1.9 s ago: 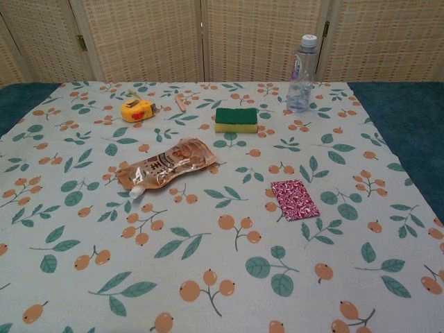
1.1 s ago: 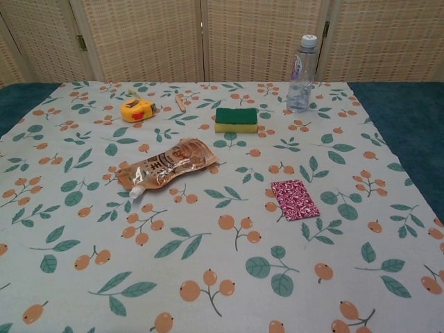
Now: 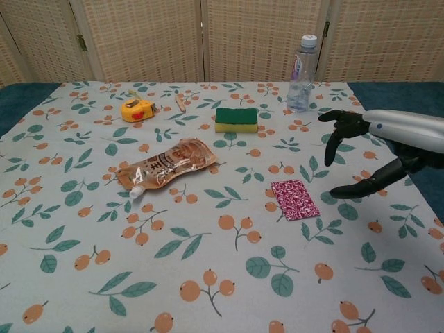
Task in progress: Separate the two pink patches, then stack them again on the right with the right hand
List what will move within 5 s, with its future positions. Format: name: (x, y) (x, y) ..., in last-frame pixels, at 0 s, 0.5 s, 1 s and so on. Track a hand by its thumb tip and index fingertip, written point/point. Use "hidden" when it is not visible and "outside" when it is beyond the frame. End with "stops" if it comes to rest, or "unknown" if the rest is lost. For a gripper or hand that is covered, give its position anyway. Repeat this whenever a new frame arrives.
pink patterned patch: (295, 200) (295, 200) (295, 200) (295, 200) (302, 199) (303, 199) (303, 199) (316, 198) (348, 195) stops
pink patterned patch: (295, 200) (295, 200) (295, 200) (295, 200) (304, 199) (306, 198) (306, 198) (321, 197) (352, 197) (352, 197) (363, 196)
silver and black robot hand: (331, 193)/(327, 165) (286, 198)/(295, 181) (277, 210)/(288, 194) (272, 215)/(284, 198) (289, 211)/(302, 196) (309, 204)/(319, 189) (274, 215)/(286, 200) (287, 213)/(299, 199) (325, 205)/(336, 191) (333, 212)/(343, 198) (350, 216)/(361, 201)

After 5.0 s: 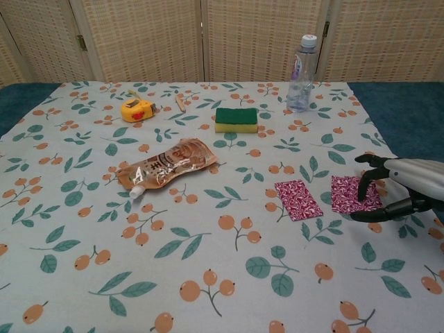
pink patterned patch: (363, 196) (373, 196) (373, 196) (377, 197) (377, 197) (384, 198) (395, 199) stops
silver and black robot hand: (350, 216)/(361, 201) (388, 207)/(398, 191) (358, 214)/(368, 197) (375, 213)/(384, 197) (353, 212)/(361, 196) (354, 212)/(362, 194) (354, 214)/(353, 188) (325, 220)/(302, 175) (309, 222)/(283, 174) (305, 221)/(282, 179) (309, 218)/(290, 180)

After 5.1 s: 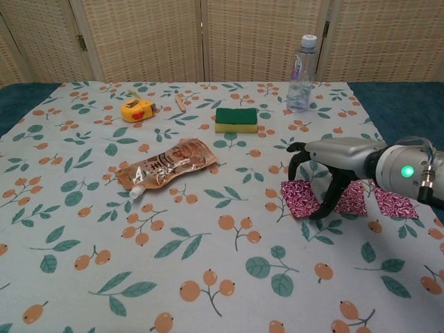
pink patterned patch: (301, 198) (348, 171) (385, 180) (393, 188) (392, 195) (394, 197) stops
pink patterned patch: (349, 196) (349, 196) (349, 196) (349, 196) (349, 196) (349, 196) (349, 196) (349, 196) (353, 193) (366, 182) (399, 186)
silver and black robot hand: (310, 217)/(291, 180) (357, 191)/(343, 154) (392, 200)/(380, 163) (399, 209)/(386, 172) (400, 215)/(384, 172) (375, 216)/(359, 171) (351, 217)/(339, 174) (348, 218)/(339, 176) (355, 215)/(343, 174) (373, 203)/(356, 163) (410, 204)/(386, 166)

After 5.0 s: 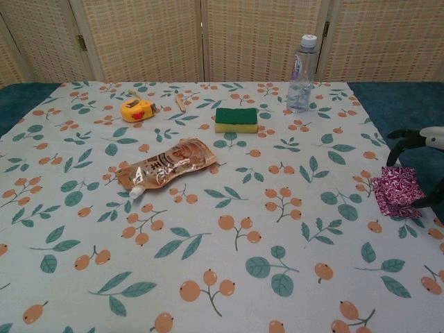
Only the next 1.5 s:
pink patterned patch: (402, 186) (391, 192) (394, 196) (394, 197)
silver and black robot hand: (412, 204)/(388, 166) (398, 212)/(378, 173) (402, 216)/(380, 174) (408, 205)/(384, 160)

